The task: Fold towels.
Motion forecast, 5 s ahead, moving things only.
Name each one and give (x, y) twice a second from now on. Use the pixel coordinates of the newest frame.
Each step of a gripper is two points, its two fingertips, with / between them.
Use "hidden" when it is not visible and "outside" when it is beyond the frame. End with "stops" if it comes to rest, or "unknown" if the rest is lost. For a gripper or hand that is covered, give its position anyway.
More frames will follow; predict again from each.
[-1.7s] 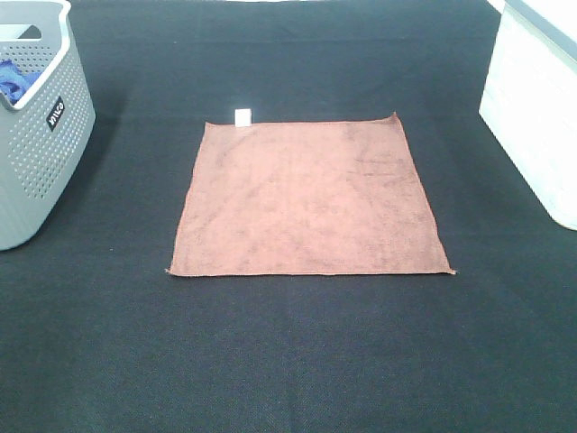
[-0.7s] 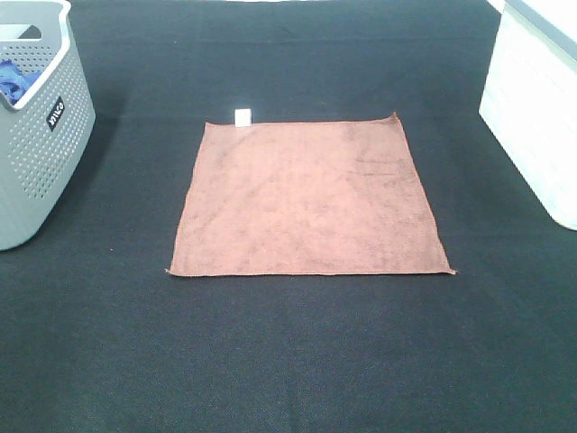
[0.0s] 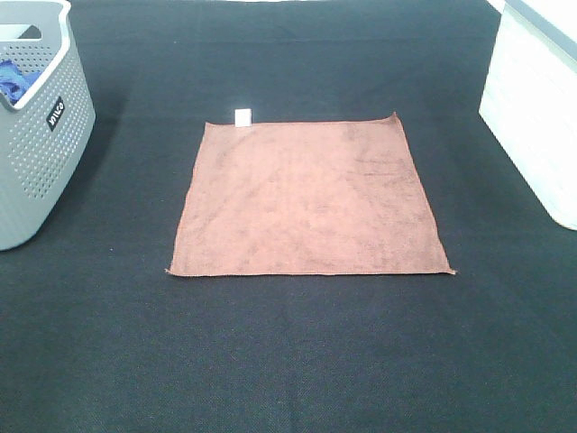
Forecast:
left gripper: outside outside outside outside outside outside outside outside (164, 205)/(130, 226) (186, 219)/(163, 234) (207, 233)/(196, 243)
right gripper: outside outside outside outside outside outside outside outside (433, 204)/(490, 224) (424, 216)/(461, 230) (415, 228)/(433, 237)

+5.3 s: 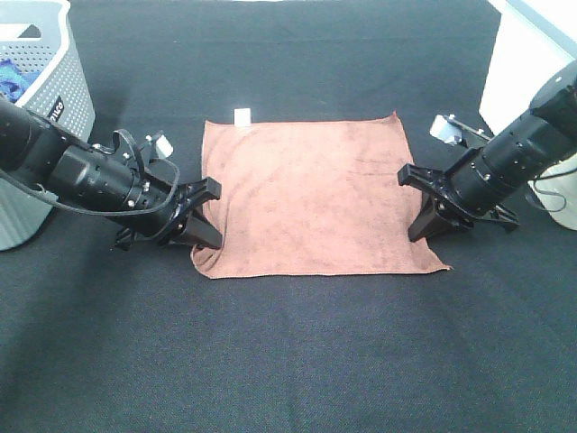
salmon pink towel: (313, 199) (307, 198) (301, 196) (295, 189) (291, 177) (290, 175) (290, 180) (290, 180) (285, 178) (263, 173) (250, 170)
left gripper: (222, 243)/(218, 248) (205, 230)/(201, 236) (188, 218)/(184, 223) (182, 187)/(178, 193) (194, 149)/(191, 155) (207, 139)/(192, 147) (213, 150)/(175, 165) (204, 176)/(164, 190) (201, 172)/(175, 180) (169, 146)/(164, 151) (188, 109)/(182, 114)
right gripper: (409, 236)/(414, 241) (413, 220)/(418, 225) (417, 204)/(421, 209) (414, 172)/(418, 178) (400, 140)/(403, 145) (387, 137)/(402, 146) (379, 142)/(418, 158) (380, 147)/(431, 166) stops

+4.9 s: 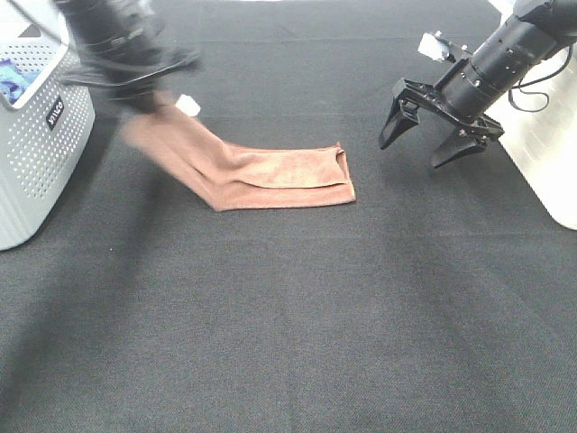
salmon pink towel: (239, 168) (277, 174) (291, 176) stops
left gripper: (158, 106)/(152, 111) (265, 117)/(259, 122) (319, 143)/(311, 145) (327, 97)/(284, 123) (268, 62)/(222, 80) (234, 61)/(190, 78) outside outside outside outside outside
right gripper: (380, 148)/(433, 166) (380, 148)/(434, 167) (380, 148)/(433, 166) (351, 134)/(399, 160) (291, 127)/(334, 157) (281, 129)/(324, 155) (333, 103)/(383, 124) (385, 77)/(442, 93) (436, 66)/(494, 82) (478, 77)/(526, 99) outside

